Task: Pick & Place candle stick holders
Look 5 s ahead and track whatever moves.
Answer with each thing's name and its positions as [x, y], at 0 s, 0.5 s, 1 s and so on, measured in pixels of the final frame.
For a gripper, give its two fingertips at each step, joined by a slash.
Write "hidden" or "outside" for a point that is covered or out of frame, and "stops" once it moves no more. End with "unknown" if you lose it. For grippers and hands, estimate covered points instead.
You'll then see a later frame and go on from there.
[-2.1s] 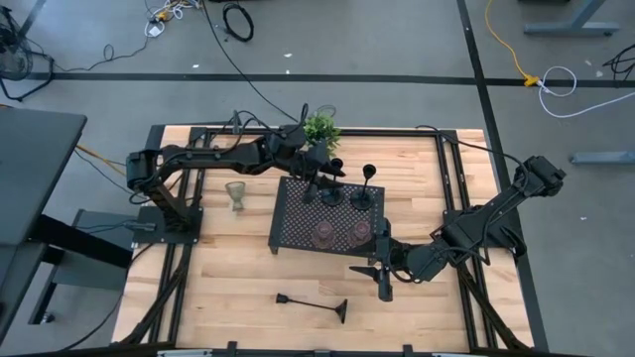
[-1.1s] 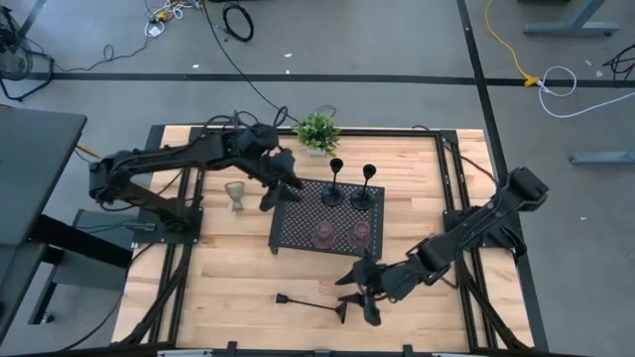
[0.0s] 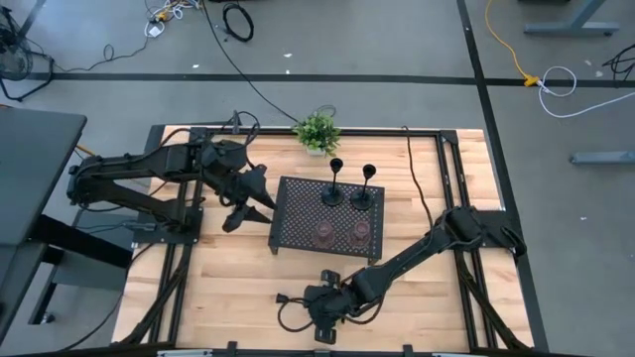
black metal candlestick holder: [314, 306] [314, 306] [314, 305] [314, 305] [313, 305] [314, 297] [317, 276] [321, 255] [312, 236] [300, 219] [295, 208]
robot's left gripper: [276, 209]/[271, 222] [273, 211]/[268, 224] [272, 211]/[267, 224] [273, 210]/[268, 223] [273, 210]/[268, 223] [273, 210]/[268, 223] [274, 210]/[269, 223] [281, 205]/[276, 219] [288, 198]/[282, 213] [290, 195]/[283, 211] [290, 189]/[283, 206]
robot's right gripper: [311, 316]/[312, 305] [314, 309]/[316, 301] [313, 308]/[315, 299] [313, 306]/[314, 304] [315, 311]/[315, 310] [313, 304]/[313, 304] [314, 289]/[314, 289] [317, 261]/[317, 261] [311, 236]/[311, 236] [294, 215]/[294, 215] [285, 202]/[285, 202]

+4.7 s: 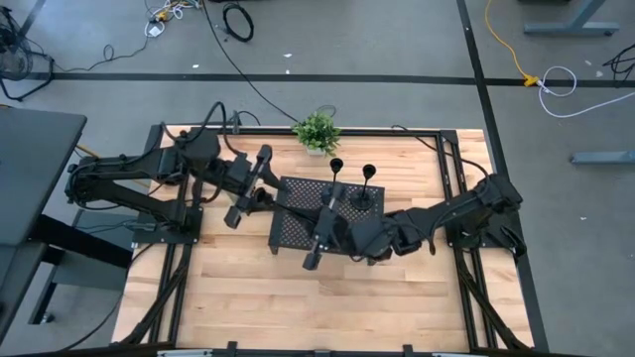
black metal candlestick holder: [296, 212] [294, 205] [293, 200] [293, 201] [298, 189] [297, 179] [295, 167] [300, 174] stops
robot's left gripper: [291, 192]/[284, 209] [290, 188]/[283, 204] [287, 193]/[285, 198] [288, 192]/[287, 193] [291, 181]/[291, 181] [297, 167]/[297, 167] [299, 159]/[299, 159] [307, 165]/[307, 166] [307, 166]/[307, 166] [305, 166]/[305, 167] [304, 170]/[304, 172]
robot's right gripper: [289, 210]/[289, 210] [282, 201]/[282, 201] [281, 199]/[282, 199] [282, 199]/[283, 198] [292, 207]/[297, 197] [317, 212]/[326, 198] [336, 228]/[343, 216] [346, 237]/[353, 225] stops

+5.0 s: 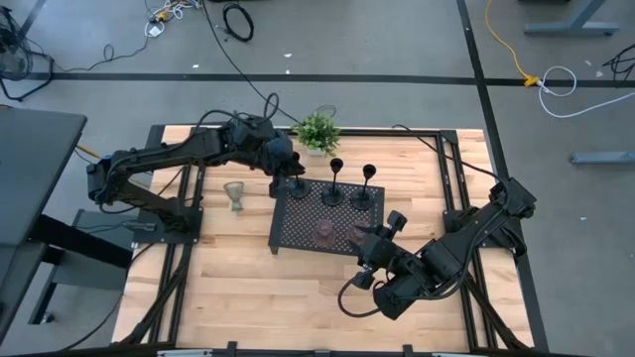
robot's left gripper: [304, 170]/[304, 172] [303, 171]/[303, 179] [297, 166]/[298, 178] [253, 170]/[256, 181] [235, 175]/[233, 186] [219, 184]/[210, 191] [239, 195]/[229, 200] [243, 199]/[233, 203] [249, 201]/[240, 204] stops

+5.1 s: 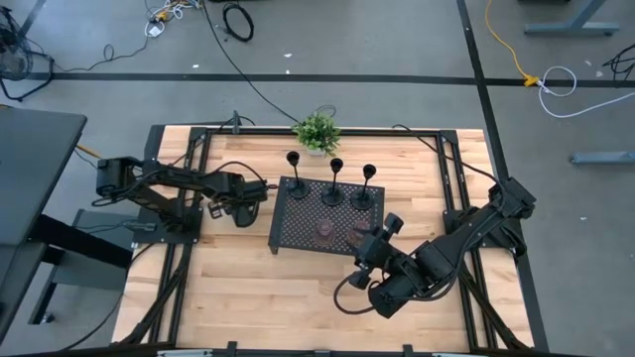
green glass candle holder: hidden hidden hidden [239, 211] [241, 214] [256, 221] [273, 232] [285, 231] [288, 228] stops
robot's left gripper: [247, 204]/[240, 206] [257, 211]/[251, 216] [253, 216]/[248, 223] [252, 218]/[248, 226] [250, 213]/[245, 222] [266, 213]/[262, 223] [288, 232]/[284, 243] [297, 225]/[294, 236] [298, 221]/[297, 230] [303, 222]/[302, 232] [303, 223]/[302, 233]

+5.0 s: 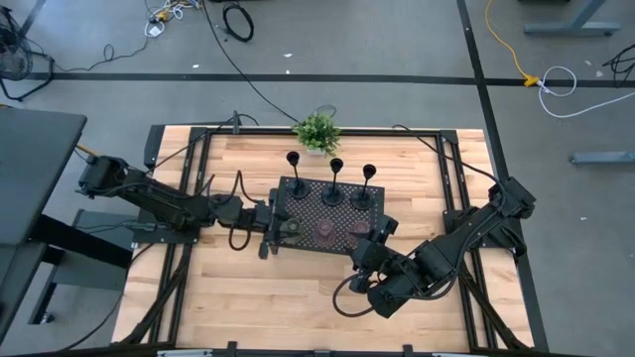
robot's left gripper: [303, 223]/[302, 233] [303, 223]/[301, 233] [303, 219]/[302, 232] [298, 214]/[297, 228] [300, 221]/[298, 234] [300, 220]/[298, 233] [300, 209]/[299, 228] [287, 200]/[286, 219] [245, 176]/[248, 193] [245, 179]/[250, 193] [248, 184]/[252, 199]
robot's right gripper: [343, 246]/[349, 234] [343, 246]/[349, 234] [343, 246]/[349, 234] [343, 246]/[349, 234] [343, 246]/[349, 234] [343, 246]/[348, 234] [342, 246]/[348, 234] [360, 229]/[367, 219] [393, 203]/[401, 195] [387, 194]/[391, 184] [387, 185]/[391, 177]

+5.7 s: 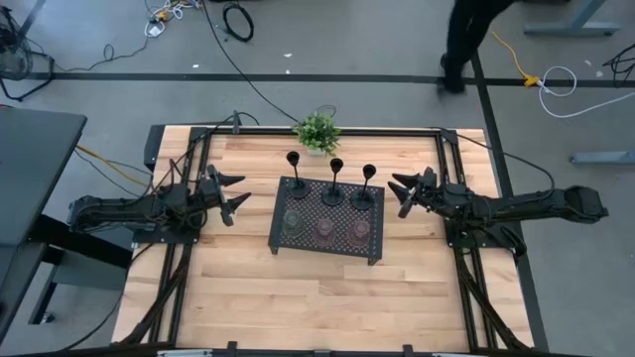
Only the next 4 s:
robot's right gripper: [387, 180]/[392, 173] [418, 164]/[420, 158] [429, 157]/[430, 152] stops

